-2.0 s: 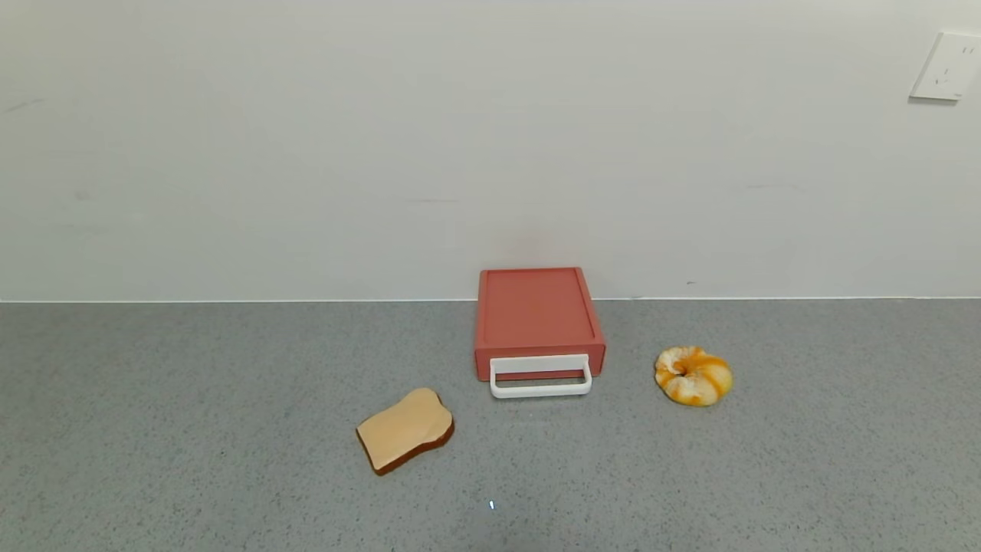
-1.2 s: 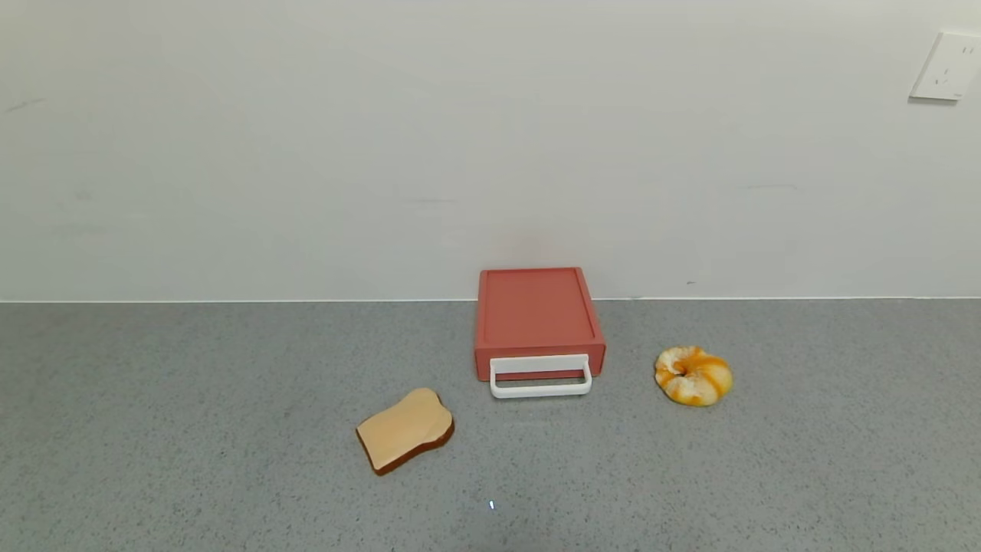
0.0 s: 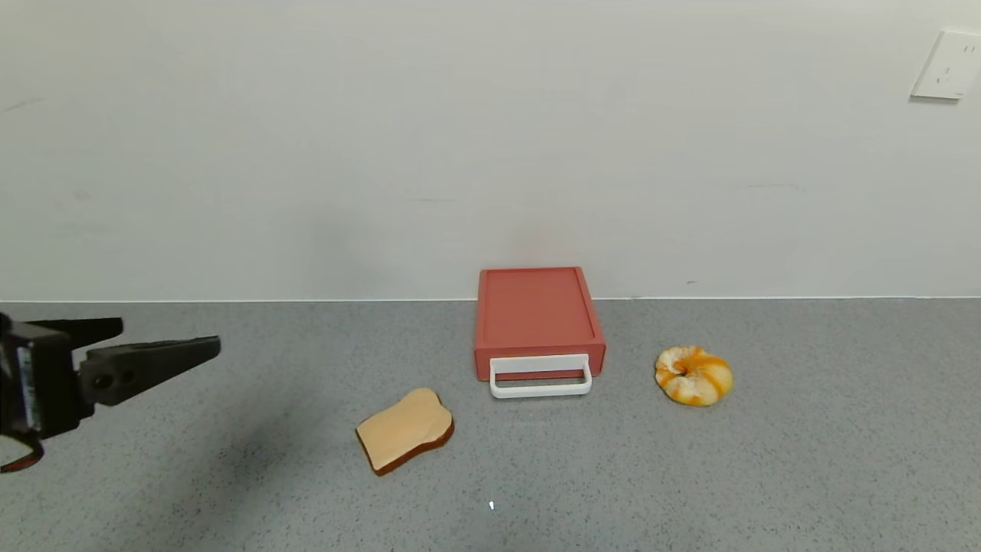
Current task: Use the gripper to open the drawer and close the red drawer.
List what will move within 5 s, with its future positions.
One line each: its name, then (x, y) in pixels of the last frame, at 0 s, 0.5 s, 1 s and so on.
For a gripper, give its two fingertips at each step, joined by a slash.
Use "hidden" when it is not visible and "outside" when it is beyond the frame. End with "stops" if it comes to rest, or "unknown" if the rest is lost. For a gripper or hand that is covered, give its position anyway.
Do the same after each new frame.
robot's left gripper: (127, 338)/(219, 355) (275, 308)/(342, 330) (355, 308)/(421, 336) (413, 322)/(485, 343) (446, 338)/(495, 349) (476, 342)/(480, 343) (506, 352)/(510, 352) (546, 373)/(550, 373) (569, 388)/(572, 388) (581, 391)/(584, 391) (582, 383)/(586, 383)

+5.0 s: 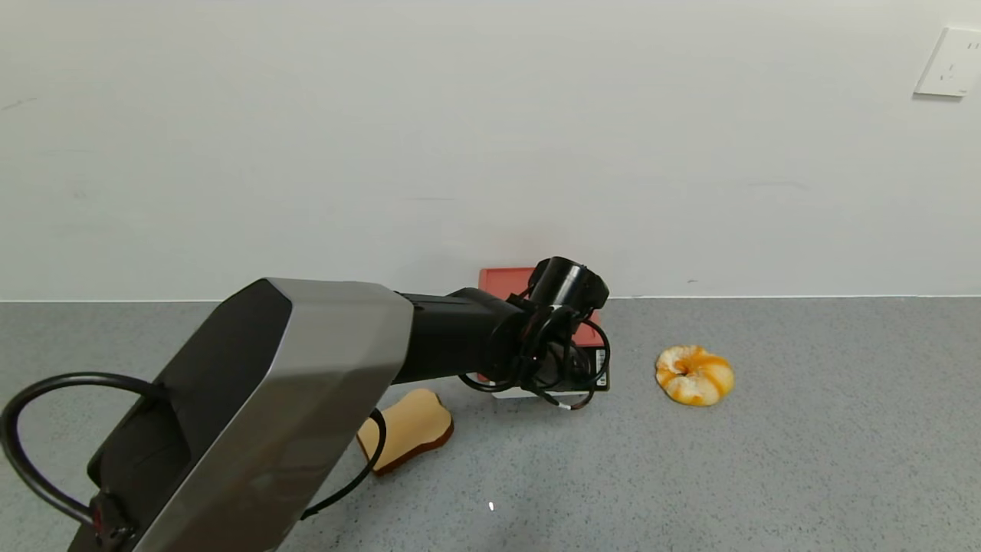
red drawer with white handle: (538, 334) (538, 334) (538, 334) (538, 334) (538, 335) (538, 340) (538, 347) (538, 353) (538, 357) (538, 367) (541, 379)
robot's left gripper: (582, 383)/(586, 383) (580, 377)/(584, 377) (574, 374)/(577, 374) (574, 378)/(578, 378) (573, 387)/(577, 387) (572, 398)/(576, 398) (572, 410)/(576, 410) (572, 423)/(576, 423) (570, 436)/(573, 436) (570, 448)/(574, 448) (581, 459)/(585, 459)

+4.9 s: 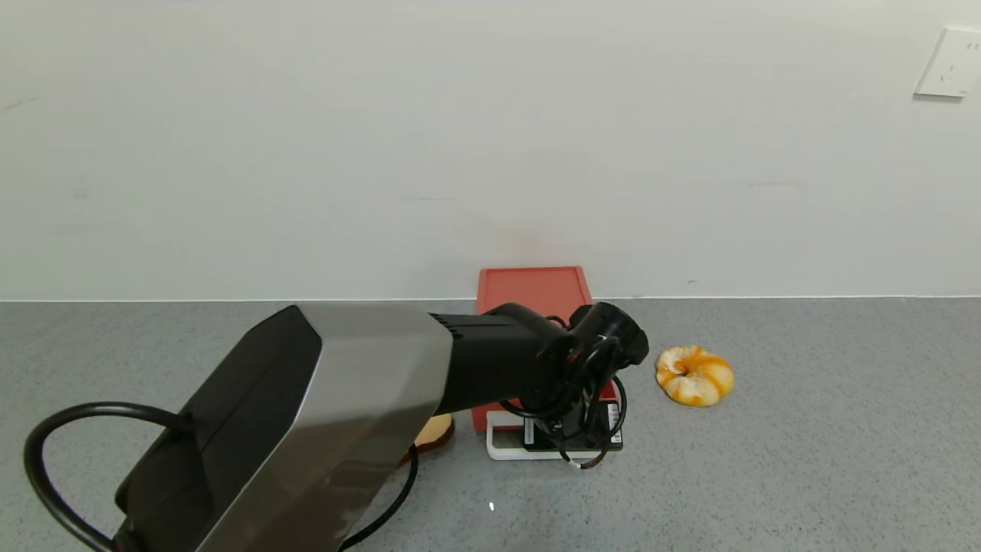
red drawer with white handle: (541, 379) (542, 383) (543, 387) (544, 397) (545, 407) (546, 416) (547, 425) stops
robot's left gripper: (580, 459)/(584, 459) (583, 463)/(588, 463) (581, 473)/(585, 473) (581, 490)/(586, 490) (586, 499)/(590, 499) (588, 507)/(592, 507) (588, 515)/(593, 515) (588, 515)/(593, 515) (588, 513)/(593, 513) (585, 501)/(590, 501) (564, 452)/(569, 452)

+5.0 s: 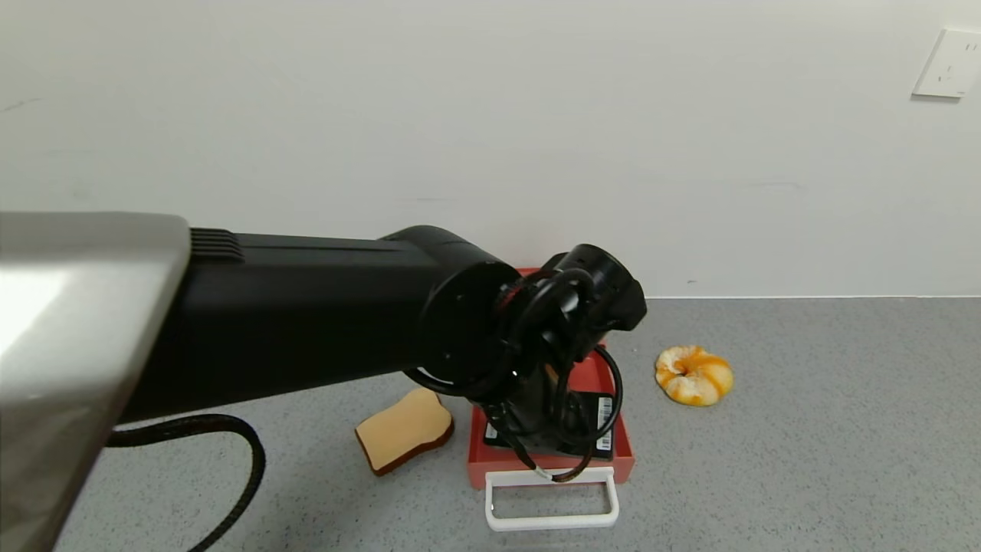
robot's left gripper: (564, 452)/(569, 452) (531, 414)/(536, 414) (479, 386)/(483, 386) (425, 377)/(428, 379) (394, 378)/(396, 380) (390, 383)/(392, 385) (418, 385)/(421, 386) (496, 404)/(500, 406) (552, 441)/(557, 442) (595, 481)/(601, 482) (616, 509)/(621, 510)

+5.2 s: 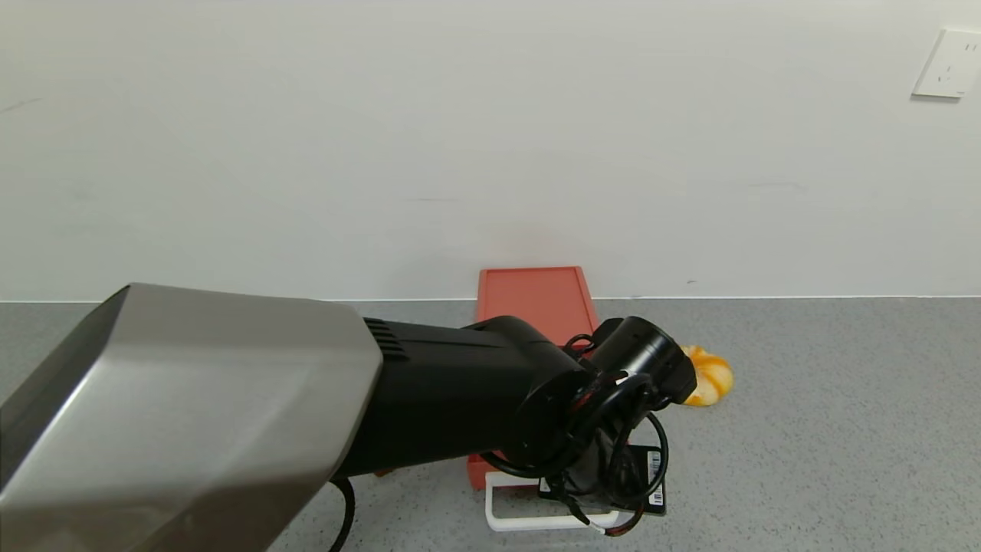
robot's left gripper: (614, 501)/(620, 502) (619, 500)/(624, 501) (613, 488)/(618, 488) (609, 471)/(614, 471) (597, 456)/(602, 456) (589, 457)/(593, 458) (573, 477)/(578, 477) (554, 480)/(558, 481) (525, 473)/(530, 473) (513, 460)/(517, 460) (518, 461)/(523, 461)

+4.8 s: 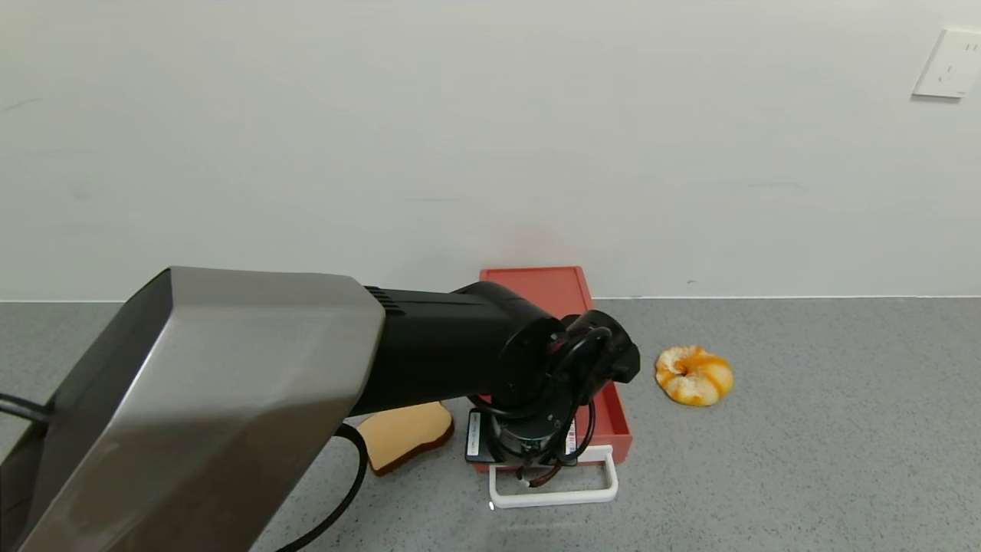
red drawer with white handle: (546, 409) (546, 409) (546, 409) (545, 400) (544, 391) (542, 375) (540, 359) (540, 348) (538, 338) stops
robot's left gripper: (515, 456)/(519, 456) (526, 469)/(530, 469) (538, 471)/(543, 471) (539, 455)/(543, 455) (536, 437)/(540, 437) (536, 418)/(539, 418) (531, 398)/(535, 398) (528, 386)/(532, 386) (527, 374)/(530, 374) (527, 367)/(530, 367) (514, 376)/(518, 376)

